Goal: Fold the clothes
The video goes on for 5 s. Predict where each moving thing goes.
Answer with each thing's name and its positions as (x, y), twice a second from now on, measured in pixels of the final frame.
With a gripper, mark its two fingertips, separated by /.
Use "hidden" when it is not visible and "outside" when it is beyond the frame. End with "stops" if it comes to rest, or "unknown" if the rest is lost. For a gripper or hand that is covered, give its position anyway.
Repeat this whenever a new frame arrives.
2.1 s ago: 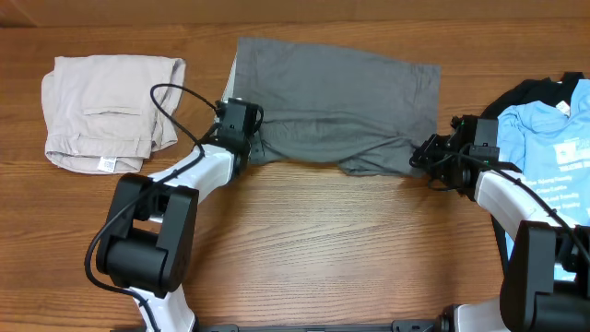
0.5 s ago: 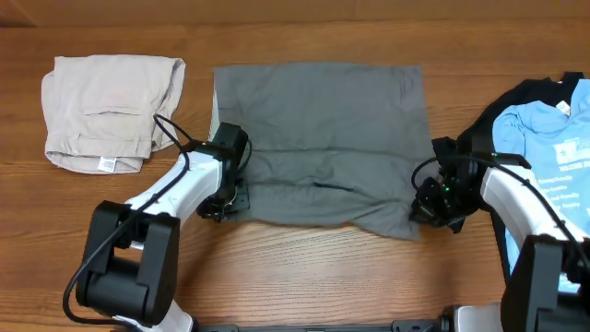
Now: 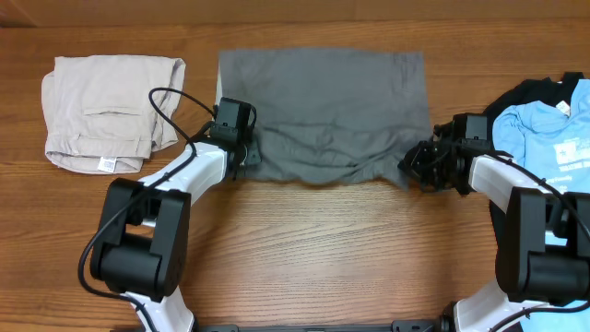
grey shorts: (324, 116) (325, 110) (328, 129) (315, 154) (313, 161) (313, 162) (313, 166) stops
robot's left gripper: (244, 155)/(244, 155) (237, 155)/(237, 155) (225, 170)/(225, 170) (210, 241)/(222, 240) (200, 195)/(238, 192) (244, 219)/(255, 218) (235, 255)/(249, 254) (252, 206)/(252, 206) (245, 178)/(245, 178) (233, 177)/(233, 177) (224, 171)/(224, 171)
robot's right gripper: (402, 165)/(402, 165) (409, 152)/(409, 152) (415, 214)/(415, 215) (417, 240)/(421, 243) (424, 199)/(441, 210) (411, 234)/(411, 235) (401, 268)/(401, 268) (420, 192)/(420, 192) (450, 163)/(450, 164) (494, 160)/(494, 160) (474, 125)/(474, 125)

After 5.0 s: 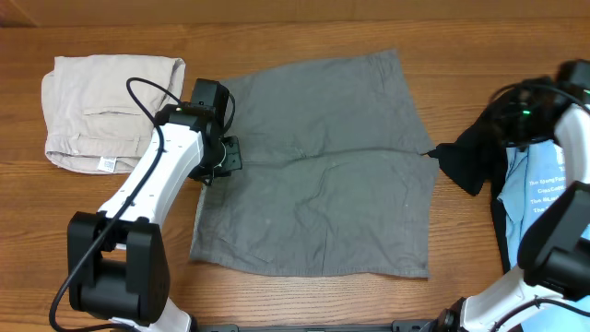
grey shorts: (313, 167) (313, 165) (312, 157) (312, 151) stops
robot's left gripper: (224, 171)/(224, 171) (229, 182)/(229, 182) (227, 149)/(227, 149) (218, 133)/(219, 132) (192, 152)/(214, 148) (216, 184)/(237, 180) (216, 186)/(237, 182) (215, 188)/(238, 183) (214, 189)/(239, 184) (211, 190)/(242, 184) (205, 190)/(248, 184)
robot's right gripper: (474, 125)/(474, 125) (407, 150)/(408, 150) (404, 138)/(405, 138) (408, 109)/(420, 114) (419, 161)/(437, 171) (405, 237)/(419, 247) (398, 246)/(413, 259) (395, 262)/(410, 276) (392, 263)/(407, 278) (392, 261)/(407, 276) (389, 261)/(413, 287)

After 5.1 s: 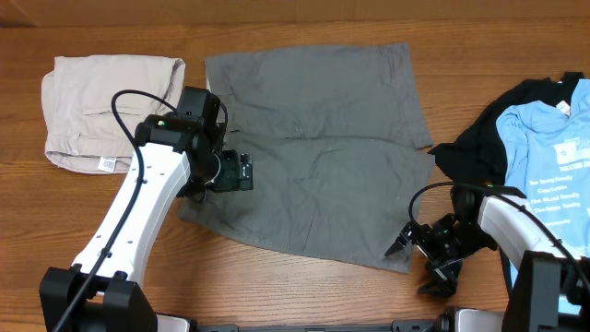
grey shorts: (312, 151) (312, 151) (312, 151) (312, 151) (312, 151) (312, 151) (313, 151) (314, 148) (314, 145) (315, 130) (313, 117)
robot's left gripper: (204, 190)/(249, 183) (204, 190)/(249, 183) (204, 189)/(249, 182) (204, 189)/(249, 182) (197, 196)/(243, 186) (177, 218)/(215, 199) (198, 238)/(225, 219) (195, 235)/(214, 219) (207, 229)/(208, 229) (202, 194)/(202, 194) (205, 121)/(206, 121)
robot's right gripper: (387, 256)/(419, 291) (388, 253)/(418, 285) (388, 254)/(411, 283) (392, 253)/(406, 272) (399, 261)/(400, 261) (399, 258)/(400, 258) (399, 257)/(400, 257) (399, 257)/(400, 257) (401, 258)/(401, 258) (418, 197)/(418, 197) (429, 92)/(429, 93)

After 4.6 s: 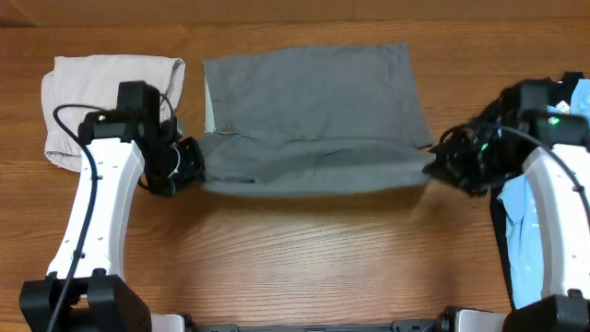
grey shorts: (315, 122) (312, 116) (309, 109) (305, 103) (304, 103) (304, 103) (304, 103) (306, 113) (307, 117) (307, 119) (314, 137)
robot's left gripper: (203, 182)/(203, 182) (202, 110)/(202, 110) (201, 96)/(201, 96) (206, 81)/(207, 80) (204, 63)/(236, 46) (261, 83)/(261, 83) (269, 120)/(272, 119) (277, 141)/(287, 139) (284, 117)/(284, 117) (279, 127)/(279, 127) (272, 127)/(273, 127)
robot's right gripper: (424, 174)/(425, 174) (425, 80)/(425, 81) (413, 69)/(413, 69) (401, 54)/(401, 55) (384, 51)/(416, 62) (411, 91)/(411, 91) (407, 138)/(407, 138) (415, 177)/(415, 177) (426, 134)/(426, 134) (404, 140)/(404, 140) (403, 193)/(403, 193)

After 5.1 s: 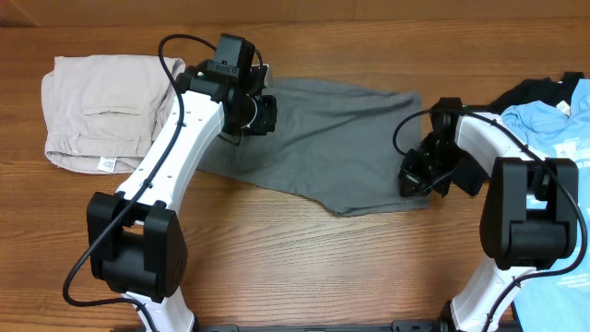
robot's left gripper: (270, 126)/(271, 126) (273, 113)/(273, 113) (280, 106)/(280, 106) (268, 96)/(268, 96) (255, 95)/(255, 95) (276, 68)/(276, 68) (302, 90)/(302, 90) (292, 77)/(292, 77) (183, 102)/(218, 96) (196, 136)/(230, 130) (194, 142)/(229, 136)
robot's right gripper: (403, 194)/(403, 194) (392, 136)/(392, 136) (377, 118)/(377, 118) (376, 98)/(377, 98) (380, 104)/(382, 105) (379, 102)/(385, 103) (380, 101)/(387, 102) (406, 102)/(419, 105) (372, 95)/(373, 95) (324, 139)/(324, 139) (317, 150)/(317, 150)

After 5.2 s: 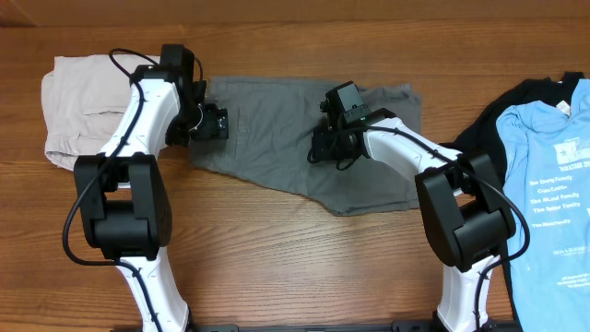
robot's left gripper: (191, 142)/(227, 136) (193, 146)/(227, 138) (215, 143)/(216, 143) (221, 118)/(222, 118) (240, 106)/(241, 105) (241, 108)/(243, 108) (240, 110)/(242, 109) stops
robot's right gripper: (317, 150)/(317, 150) (317, 150)/(317, 150) (318, 152)/(318, 152) (315, 137)/(315, 137) (303, 137)/(303, 137) (299, 138)/(299, 138) (295, 112)/(295, 112) (290, 96)/(292, 97) (291, 104)/(295, 104) (343, 115)/(343, 115) (321, 173)/(321, 173)

